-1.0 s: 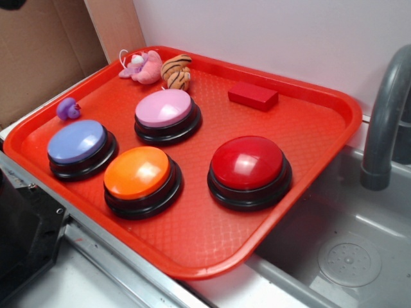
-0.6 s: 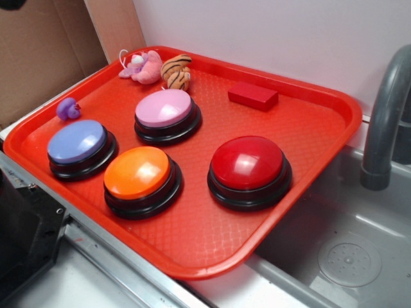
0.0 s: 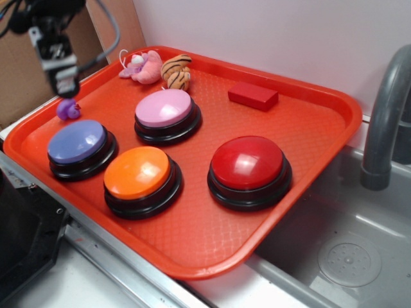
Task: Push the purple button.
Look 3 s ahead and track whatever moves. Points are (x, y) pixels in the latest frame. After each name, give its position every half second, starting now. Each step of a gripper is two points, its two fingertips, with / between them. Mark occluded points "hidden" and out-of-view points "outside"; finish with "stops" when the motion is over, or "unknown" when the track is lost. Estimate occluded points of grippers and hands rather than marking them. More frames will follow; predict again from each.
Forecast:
robot's right gripper: (62, 77)/(75, 97) (64, 110)/(72, 141) (67, 123)/(77, 151) (86, 124)/(98, 152) (79, 124)/(89, 152) (63, 100)/(72, 127) (55, 89)/(66, 116)

